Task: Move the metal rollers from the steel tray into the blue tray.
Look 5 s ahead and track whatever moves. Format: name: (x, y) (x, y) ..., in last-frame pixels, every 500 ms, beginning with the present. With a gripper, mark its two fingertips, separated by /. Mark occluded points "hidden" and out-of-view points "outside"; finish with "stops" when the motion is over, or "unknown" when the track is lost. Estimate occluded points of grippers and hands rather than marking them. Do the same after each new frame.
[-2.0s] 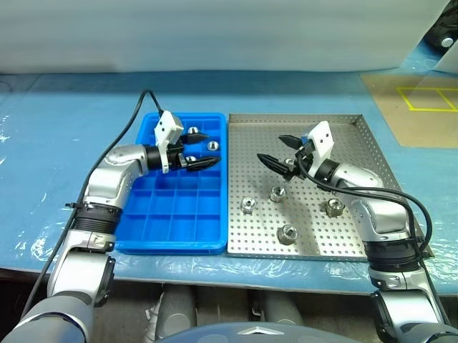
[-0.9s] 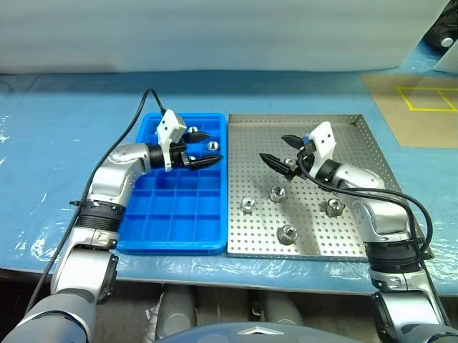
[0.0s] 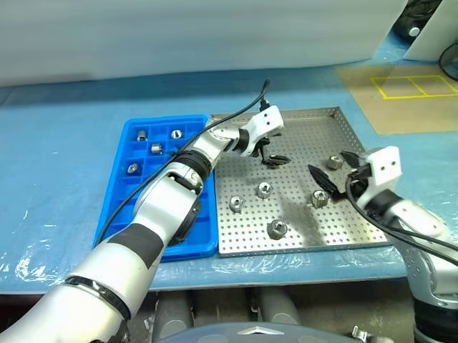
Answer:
metal roller: (273, 161) (253, 160) (240, 159) (235, 160) (229, 154) (220, 142) (172, 141) (146, 174) (141, 191) (142, 198) (150, 194)
metal roller: (264, 190) (248, 186) (237, 185) (233, 186) (237, 186) (243, 186) (271, 192) (288, 196) stops
metal roller: (320, 199) (302, 189) (288, 183) (284, 182) (289, 183) (296, 186) (326, 201) hidden hidden hidden hidden
metal roller: (237, 204) (223, 204) (213, 204) (209, 205) (212, 205) (218, 204) (243, 205) (258, 206) stops
metal roller: (277, 229) (265, 224) (255, 220) (252, 220) (255, 221) (261, 223) (283, 232) (298, 238) stops
metal roller: (334, 162) (313, 152) (296, 146) (291, 146) (296, 147) (305, 150) hidden (371, 180) (369, 180) stops
left gripper: (291, 159)/(281, 135) (281, 167)/(272, 145) (266, 164)/(258, 144) (249, 157)/(244, 149) (244, 155)/(240, 144) (239, 144)/(235, 131) (194, 142)/(188, 127) (170, 171)/(161, 158) (164, 188)/(155, 175) (165, 194)/(155, 180) (172, 184)/(159, 163)
right gripper: (308, 165)/(340, 152) (323, 174)/(360, 164) (324, 171)/(361, 163) (317, 169)/(352, 160) (308, 165)/(340, 153) (294, 158)/(324, 146) (253, 134)/(277, 117) (223, 137)/(240, 116) (217, 161)/(228, 138) (218, 187)/(223, 161) (218, 184)/(224, 158)

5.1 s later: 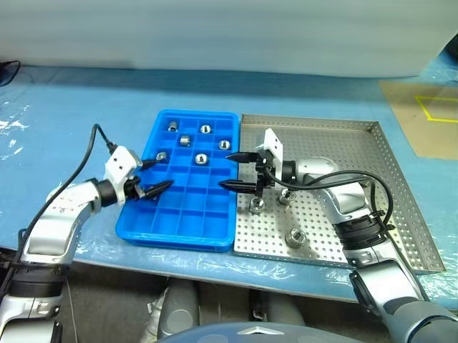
metal roller: (151, 194) (142, 197) (131, 203) (123, 209) (122, 210) (122, 211) (124, 209) (139, 200) (153, 192) stops
metal roller: (287, 197) (279, 194) (269, 191) (262, 189) (261, 189) (262, 183) (253, 165) (197, 158) (167, 170) (172, 169) (180, 172)
metal roller: hidden hidden (325, 202) (318, 197) (317, 197) (317, 197) (319, 198) (333, 207) hidden hidden hidden
metal roller: (257, 206) (250, 205) (241, 204) (235, 204) (233, 205) (231, 206) (233, 206) (245, 206) (255, 208) stops
metal roller: (296, 238) (289, 235) (281, 231) (275, 228) (275, 228) (275, 228) (276, 229) (287, 235) (298, 240) stops
metal roller: (366, 179) hidden hidden (332, 161) (331, 161) (330, 161) (330, 161) hidden (371, 181) stops
left gripper: (173, 182)/(160, 160) (238, 172)/(228, 150) (275, 179)/(271, 156) (267, 196)/(268, 172) (268, 203)/(269, 180) (268, 194)/(269, 179) (260, 173)/(258, 157) (206, 168)/(199, 150) (177, 178)/(167, 162) (181, 175)/(170, 161) (199, 169)/(189, 153)
right gripper: (218, 184)/(225, 157) (261, 179)/(277, 157) (293, 181)/(317, 162) (302, 187)/(329, 170) (302, 186)/(331, 169) (301, 185)/(329, 169) (288, 181)/(312, 162) (247, 166)/(263, 143) (216, 173)/(223, 145) (216, 177)/(223, 149) (225, 174)/(234, 147)

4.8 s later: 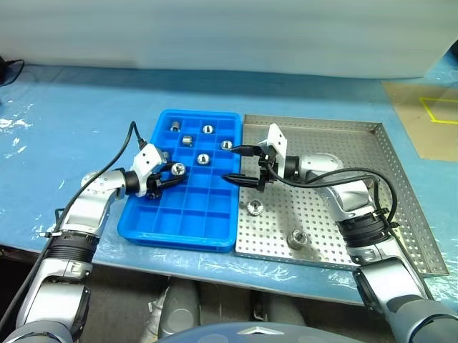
metal roller: (153, 192) (154, 191) hidden hidden (97, 234) (90, 245) (89, 248) (112, 230) (141, 208) (165, 190) (158, 190)
metal roller: (178, 170) (182, 175) hidden hidden (125, 204) (117, 212) (115, 214) (139, 202) (168, 187) (192, 174) (187, 175)
metal roller: hidden (344, 214) (336, 207) (313, 196) (291, 184) (284, 182) (286, 178) (252, 177) (208, 177) (173, 184) (167, 211)
metal roller: (255, 208) (256, 207) (245, 207) hidden hidden hidden hidden hidden hidden (268, 209) (261, 210)
metal roller: (297, 239) (298, 239) (288, 234) (273, 228) (257, 222) (251, 221) (250, 221) (269, 229) (292, 237) (311, 244) (303, 244)
metal roller: (369, 182) hidden hidden hidden (298, 148) (288, 145) (286, 145) (317, 158) (355, 174) (386, 188) (380, 187)
left gripper: (187, 177)/(177, 163) (218, 158)/(207, 137) (275, 149)/(270, 126) (289, 171)/(284, 148) (303, 192)/(298, 170) (292, 191)/(290, 176) (295, 187)/(293, 173) (262, 186)/(258, 170) (219, 185)/(214, 169) (183, 193)/(178, 174) (180, 221)/(175, 202)
right gripper: (221, 177)/(229, 149) (230, 171)/(240, 144) (281, 166)/(301, 146) (315, 171)/(346, 156) (348, 177)/(390, 165) (352, 176)/(394, 165) (348, 174)/(389, 163) (303, 172)/(334, 156) (250, 171)/(267, 148) (205, 179)/(209, 151) (208, 183)/(212, 155)

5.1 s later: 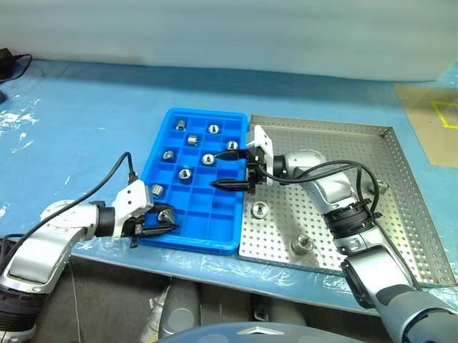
metal roller: (157, 190) (157, 189) (159, 189) hidden hidden hidden hidden (148, 194) (155, 189) (160, 187) (153, 191)
metal roller: (185, 175) (186, 174) (187, 174) hidden hidden hidden hidden (175, 176) (183, 174) (188, 173) (181, 175)
metal roller: (166, 217) (166, 215) (173, 224) (170, 226) (165, 228) (165, 228) (164, 228) (165, 229) (170, 225) (175, 223) (169, 226)
metal roller: (260, 210) (260, 209) (260, 208) (255, 207) (251, 207) (250, 207) (251, 201) (236, 170) (201, 189) (202, 199) (195, 202)
metal roller: (302, 244) (302, 243) (301, 242) (297, 240) (292, 237) (292, 237) (291, 237) (293, 238) (298, 242) (302, 244) (296, 241)
metal roller: (379, 186) (379, 186) (378, 186) hidden (361, 177) (363, 178) (362, 177) hidden (374, 184) (381, 189) (371, 184)
left gripper: (179, 227)/(174, 208) (177, 224)/(172, 202) (198, 194)/(191, 171) (208, 193)/(202, 171) (215, 202)/(210, 179) (215, 206)/(211, 182) (212, 205)/(208, 182) (190, 174)/(183, 153) (174, 195)/(165, 173) (179, 192)/(170, 171) (217, 188)/(212, 166)
right gripper: (209, 184)/(213, 156) (212, 181)/(217, 154) (222, 182)/(227, 155) (239, 199)/(246, 174) (246, 213)/(255, 191) (239, 219)/(247, 196) (241, 210)/(246, 193) (227, 179)/(233, 161) (195, 197)/(198, 179) (192, 197)/(195, 172) (278, 221)/(282, 197)

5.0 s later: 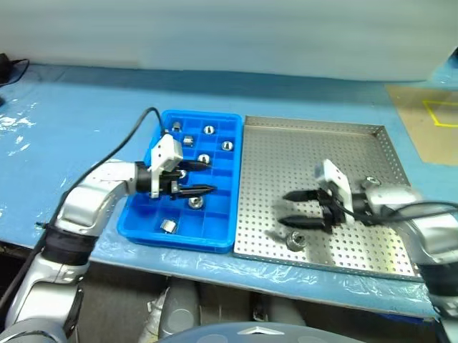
metal roller: (153, 191) (142, 197) (145, 197) (142, 198) (147, 194) (155, 190) (156, 190) (154, 190) (152, 191) (144, 195) (141, 198)
metal roller: (169, 226) (160, 231) (162, 230) (160, 231) (164, 229) (170, 225) (171, 225) (170, 225) (169, 226) (162, 229) (159, 231)
metal roller: (195, 202) (187, 204) (188, 204) (185, 205) (190, 203) (197, 201) (198, 201) (196, 201) (195, 201) (187, 203) (185, 204)
metal roller: (296, 241) (288, 237) (289, 236) (287, 229) (233, 187) (218, 178) (219, 176) (221, 179) (223, 182) (214, 182) (212, 181)
metal roller: (371, 184) (356, 175) (358, 177) (354, 177) (365, 180) (374, 185) (374, 186) (371, 185) (369, 184) (358, 178) (354, 176)
left gripper: (217, 188)/(212, 166) (224, 192)/(221, 170) (220, 197)/(217, 175) (212, 196)/(208, 174) (175, 175)/(168, 154) (166, 179)/(155, 157) (180, 177)/(168, 156) (201, 171)/(191, 150) (223, 166)/(213, 145) (231, 171)/(223, 150) (234, 175)/(227, 154)
right gripper: (278, 221)/(282, 197) (278, 232)/(286, 212) (282, 243)/(287, 220) (278, 237)/(283, 220) (227, 195)/(230, 178) (211, 186)/(215, 169) (228, 171)/(235, 156) (257, 151)/(269, 138) (286, 132)/(303, 120) (319, 148)/(337, 140) (341, 172)/(357, 167)

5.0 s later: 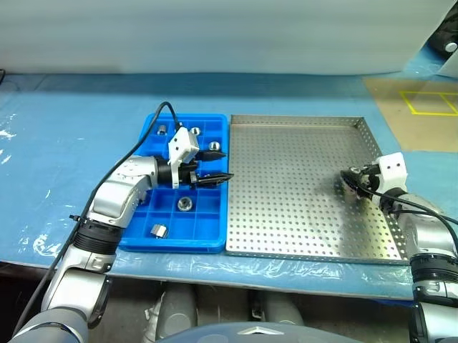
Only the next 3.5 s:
metal roller: (141, 198) (141, 197) (142, 197) (148, 194) (162, 187) (162, 187) (153, 191) (142, 196)
metal roller: hidden hidden (170, 179) (176, 176) (189, 172) (190, 172) hidden hidden
metal roller: (159, 231) (159, 231) (160, 232) (166, 229) (176, 223) (177, 222) (169, 225) (160, 229)
metal roller: (185, 204) (185, 204) (186, 205) (191, 203) (203, 200) (204, 199) (195, 201) (186, 204)
metal roller: (212, 181) (213, 182) (212, 181) (220, 181) (230, 179) (231, 179) (223, 180) (213, 181)
metal roller: (354, 176) (354, 176) (279, 153) (242, 205) (222, 215) (225, 228) (218, 231) (210, 232)
left gripper: (234, 175)/(227, 154) (230, 176)/(222, 155) (203, 165)/(195, 146) (187, 199)/(182, 176) (182, 217)/(174, 192) (189, 207)/(181, 183) (206, 188)/(199, 167) (223, 176)/(215, 158)
right gripper: (341, 172)/(357, 167) (342, 179)/(355, 169) (268, 158)/(276, 146) (236, 217)/(234, 199) (218, 228)/(212, 210) (224, 221)/(217, 200) (249, 191)/(252, 173) (272, 173)/(286, 160)

